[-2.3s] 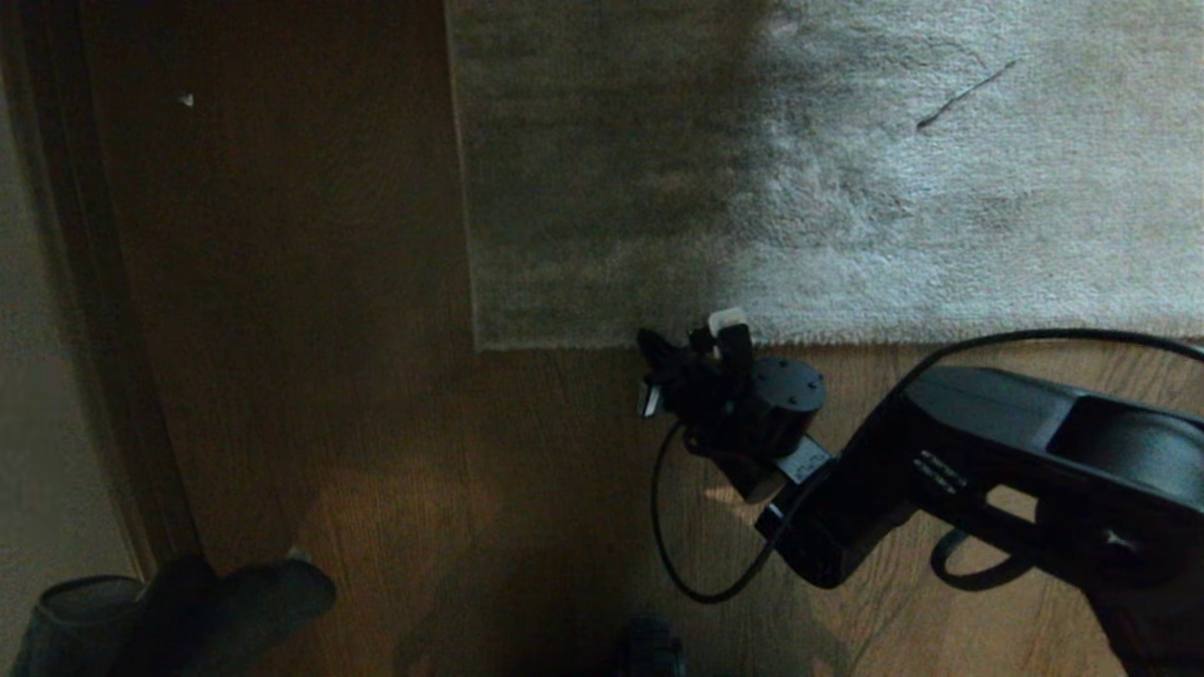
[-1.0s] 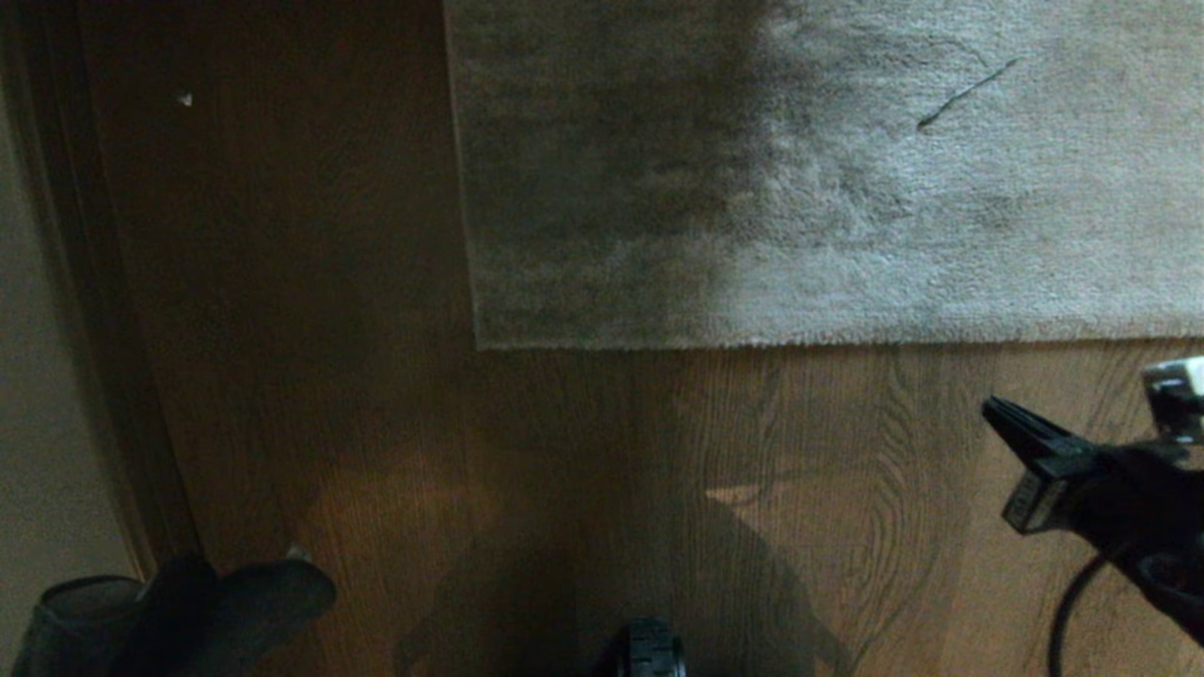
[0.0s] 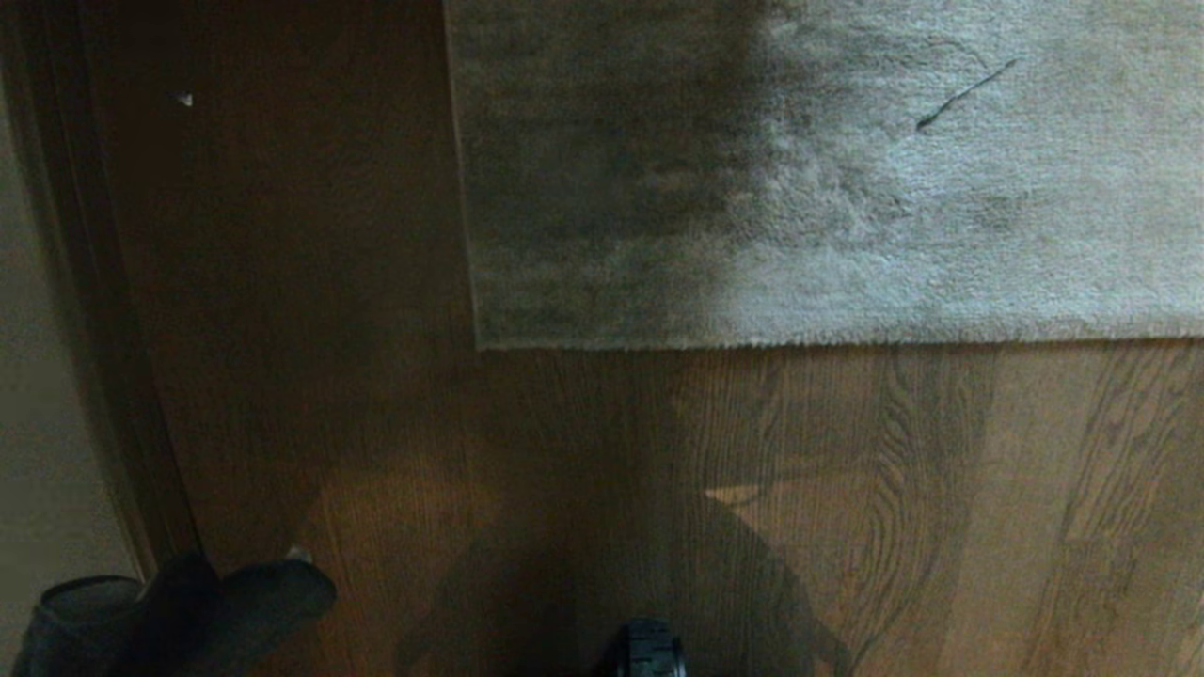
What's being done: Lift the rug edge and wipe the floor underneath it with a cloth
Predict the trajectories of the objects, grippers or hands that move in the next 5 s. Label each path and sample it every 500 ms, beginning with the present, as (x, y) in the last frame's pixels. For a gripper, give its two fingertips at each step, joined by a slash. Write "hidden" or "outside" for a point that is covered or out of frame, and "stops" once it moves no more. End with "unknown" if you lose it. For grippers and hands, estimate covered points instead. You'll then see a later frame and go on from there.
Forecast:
dark grey cloth: (166, 628) (166, 628) (166, 628) (166, 628) (167, 630) (187, 635) (233, 611) (265, 526) (276, 445) (264, 415) (260, 404)
robot's left gripper: outside outside outside outside outside outside outside (209, 561)/(212, 561) (232, 474)/(235, 474) (212, 439)/(215, 439) (210, 435)/(213, 434)

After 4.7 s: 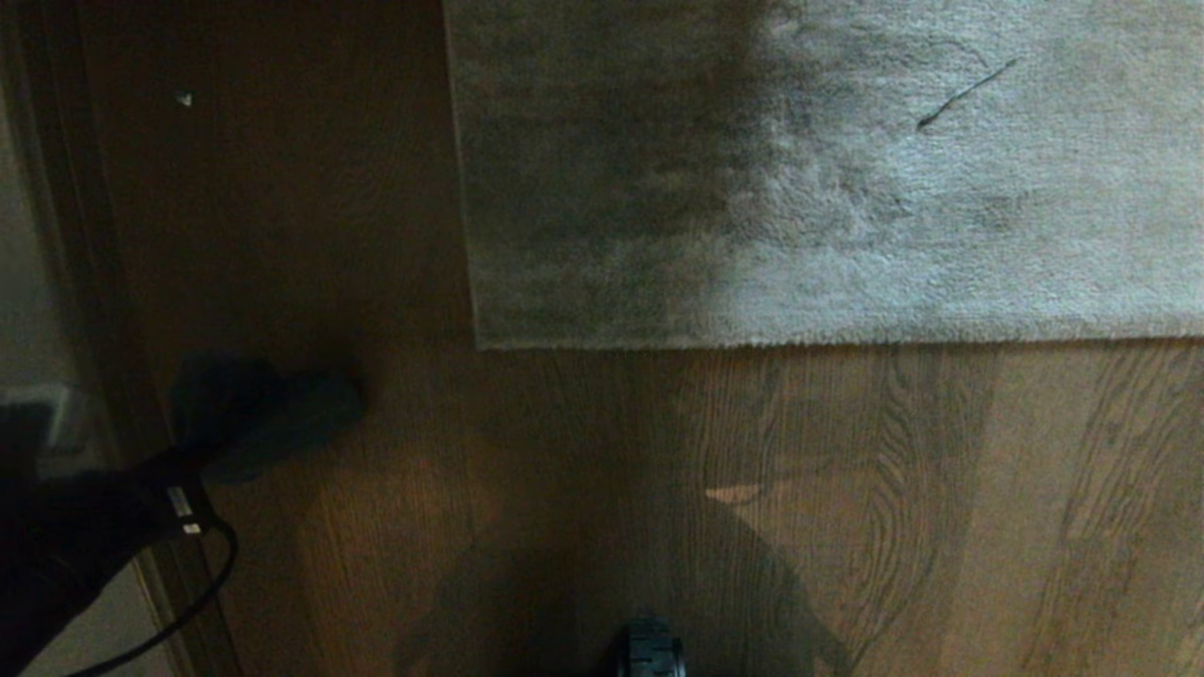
dark grey cloth: (258, 414) (262, 400) (267, 389) (267, 391) (281, 388) (284, 376) stops
robot's left gripper: (208, 441)/(211, 440) (211, 416)/(214, 416) (219, 406)/(222, 405) (191, 419)/(253, 411) (182, 452)/(269, 440) (167, 444)/(266, 431) (160, 456)/(253, 444) (184, 435)/(187, 435) (156, 431)/(159, 431) (174, 537)/(177, 538) outside

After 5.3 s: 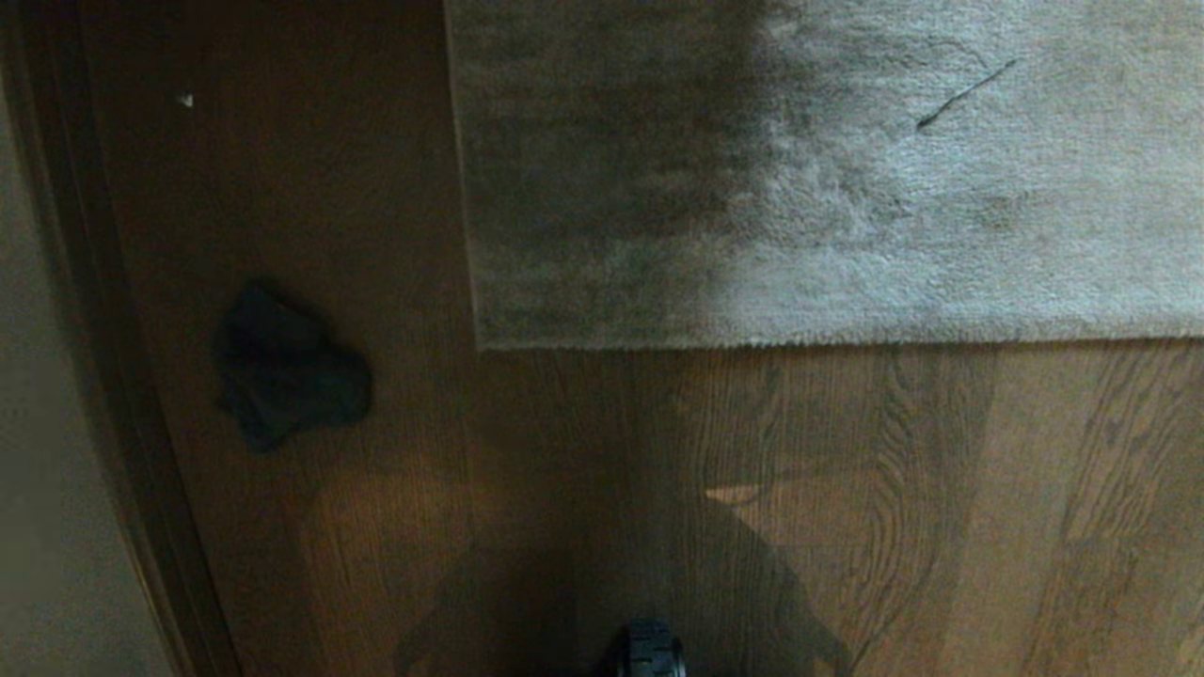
dark grey cloth: (286, 370) (286, 370) (288, 372) (305, 383) (325, 399) (343, 417) (361, 434) (379, 455) (389, 476) (398, 500) (404, 526)

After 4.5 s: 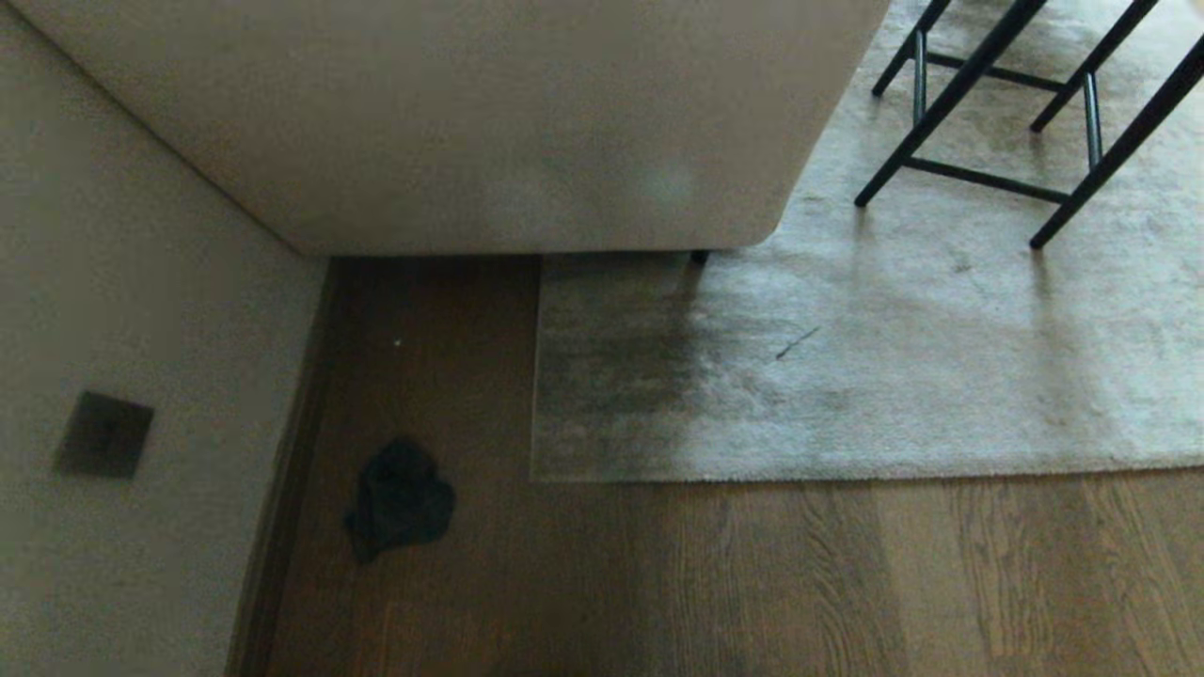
dark grey cloth: (399, 502) (404, 528) (410, 553) (413, 580) (416, 606) (418, 620) (418, 626) (418, 631) (420, 634) (430, 642) (440, 653)

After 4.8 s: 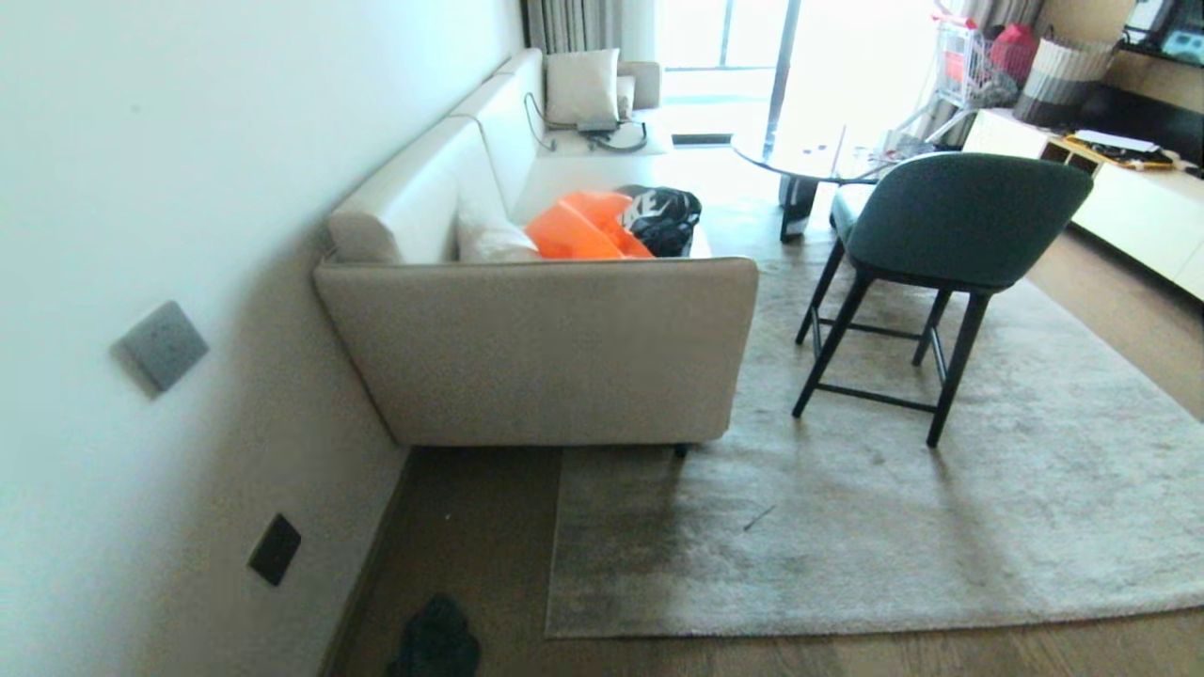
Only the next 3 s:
dark grey cloth: (436, 649) (445, 659) (453, 669) stops

